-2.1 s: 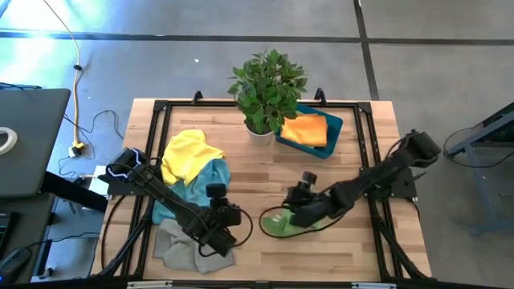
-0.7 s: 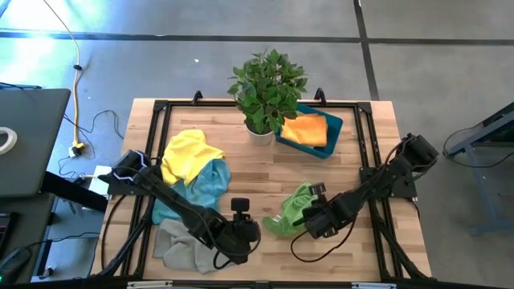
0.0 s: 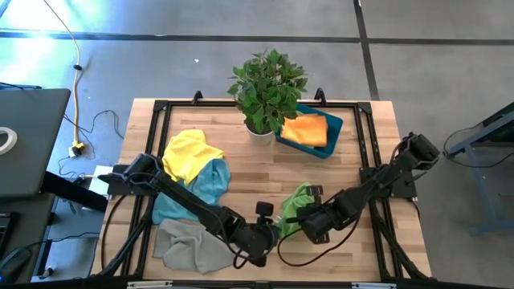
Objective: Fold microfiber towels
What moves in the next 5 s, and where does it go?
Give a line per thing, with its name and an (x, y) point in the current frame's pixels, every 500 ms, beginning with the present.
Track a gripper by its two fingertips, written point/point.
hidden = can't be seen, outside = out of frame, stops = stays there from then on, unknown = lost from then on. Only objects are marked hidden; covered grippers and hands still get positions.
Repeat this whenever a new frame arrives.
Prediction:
green microfiber towel: (292, 213) (294, 212) (294, 211) (295, 211) (295, 211) (294, 211) (291, 209) (284, 205) (276, 201) (272, 200) (272, 199)
robot's left gripper: (281, 230)/(280, 236) (288, 221)/(288, 227) (289, 227)/(288, 233) (282, 231)/(281, 236) (272, 233)/(270, 238) (266, 221)/(266, 223) (256, 221)/(256, 221) (245, 188)/(245, 188) (243, 196)/(243, 196) (244, 170)/(244, 170) (242, 180)/(242, 180)
robot's right gripper: (305, 215)/(305, 215) (300, 220)/(300, 220) (300, 220)/(300, 220) (304, 218)/(304, 218) (306, 213)/(306, 213) (306, 212)/(306, 212) (307, 208)/(307, 208) (306, 189)/(306, 189) (306, 193)/(306, 193) (304, 173)/(304, 172) (305, 176)/(305, 176)

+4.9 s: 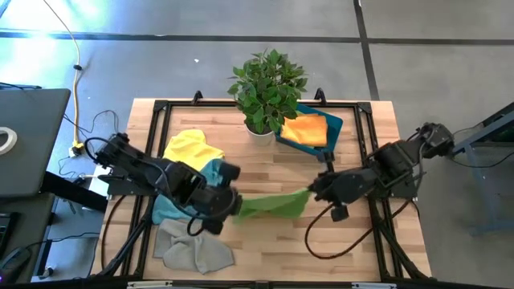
green microfiber towel: (272, 206) (269, 171) (267, 185) (266, 198) (267, 203) (267, 201) stops
robot's left gripper: (241, 198)/(241, 198) (241, 142)/(241, 142) (241, 168)/(241, 168) (243, 236)/(243, 236) (243, 213)/(243, 213) (241, 194)/(241, 194) (242, 188)/(242, 188) (237, 186)/(237, 186) (239, 177)/(239, 179) (232, 187)/(231, 193) (238, 202)/(236, 208)
robot's right gripper: (306, 187)/(306, 187) (307, 137)/(307, 137) (312, 151)/(312, 151) (307, 224)/(307, 224) (302, 205)/(302, 205) (296, 183)/(296, 183) (295, 177)/(295, 177) (293, 176)/(293, 175) (297, 178)/(297, 173) (303, 186)/(304, 180) (301, 194)/(305, 189)

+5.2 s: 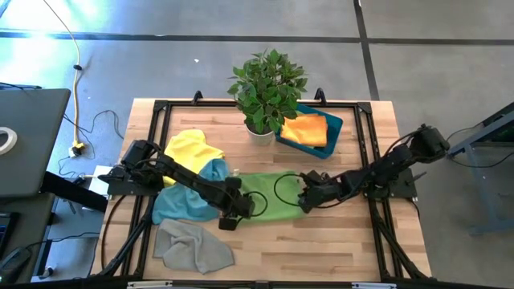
green microfiber towel: (267, 197) (271, 197) (272, 197) (278, 195) (292, 193) (293, 194) (287, 195) stops
robot's left gripper: (235, 202)/(235, 208) (241, 207)/(241, 213) (243, 205)/(243, 211) (247, 203)/(248, 209) (245, 205)/(246, 211) (239, 204)/(239, 210) (225, 210)/(224, 217) stops
robot's right gripper: (298, 196)/(302, 190) (295, 193)/(301, 188) (299, 189)/(300, 188) (307, 187)/(307, 187) (326, 182)/(326, 182) (306, 191)/(306, 191) (286, 196)/(286, 196) (278, 194)/(278, 194) (267, 192)/(272, 188) (293, 193)/(297, 188) (285, 189)/(288, 183)

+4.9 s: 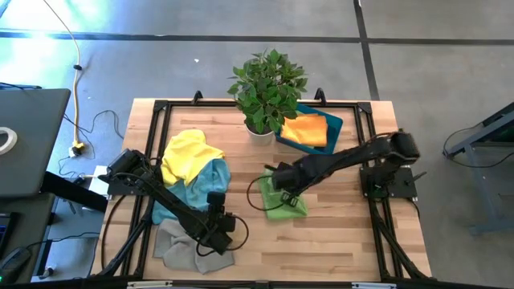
green microfiber towel: (284, 194) (283, 194) (282, 194) (281, 195) (281, 196) (281, 196) (280, 197) (280, 197) (281, 196) (286, 188) (310, 168)
robot's right gripper: (291, 186)/(294, 180) (287, 195)/(290, 189) (283, 203)/(285, 196) (280, 209)/(280, 202) (277, 220)/(277, 213) (278, 229)/(277, 221) (284, 222)/(283, 214) (286, 222)/(285, 214) (285, 215)/(285, 214) (286, 208)/(286, 207) (313, 174)/(313, 174)

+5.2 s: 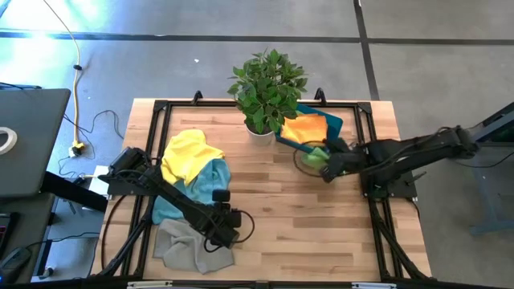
green microfiber towel: (320, 159) (343, 148) (366, 129) (351, 127) (332, 127) (318, 122) (311, 120) (309, 120) stops
robot's left gripper: (229, 210)/(229, 216) (231, 206)/(231, 212) (232, 205)/(231, 211) (232, 204)/(232, 210) (231, 204)/(231, 210) (229, 203)/(228, 209) (229, 203)/(228, 209) (229, 203)/(229, 210) (230, 201)/(230, 207) stops
robot's right gripper: (326, 160)/(326, 160) (351, 143)/(351, 143) (372, 112)/(372, 112) (356, 125)/(356, 125) (315, 113)/(315, 113) (305, 116)/(305, 116) (297, 115)/(297, 115) (289, 112)/(293, 112) (305, 132)/(308, 127) (317, 139)/(319, 134) (317, 133)/(320, 128)

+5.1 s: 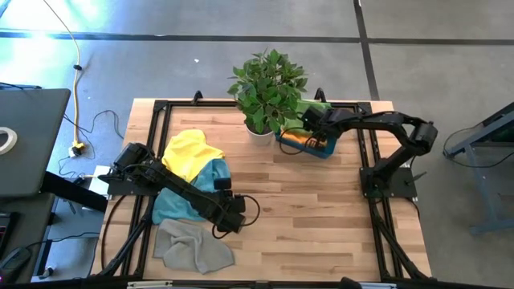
blue microfiber towel: (193, 193) (193, 193) (193, 193) (193, 193) (193, 193) (193, 193) (204, 193) (217, 196) (220, 197) (226, 198) (239, 199)
gray microfiber towel: (191, 247) (191, 247) (191, 247) (191, 247) (191, 247) (191, 247) (192, 247) (199, 251) (200, 252) (202, 252) (208, 253)
robot's left gripper: (231, 198)/(231, 204) (231, 198)/(231, 204) (231, 198)/(231, 204) (231, 198)/(231, 204) (217, 206)/(216, 212) (203, 211)/(203, 217) (220, 211)/(221, 217) (262, 227)/(261, 233) (236, 222)/(236, 229) (239, 217)/(240, 224) (264, 213)/(264, 219)
robot's right gripper: (318, 133)/(320, 128) (317, 137)/(317, 136) (316, 146)/(316, 146) (317, 150)/(320, 144) (294, 170)/(295, 163) (286, 193)/(286, 185) (283, 199)/(285, 191) (283, 198)/(284, 190) (283, 198)/(284, 190) (282, 200)/(283, 192) (283, 209)/(283, 201)

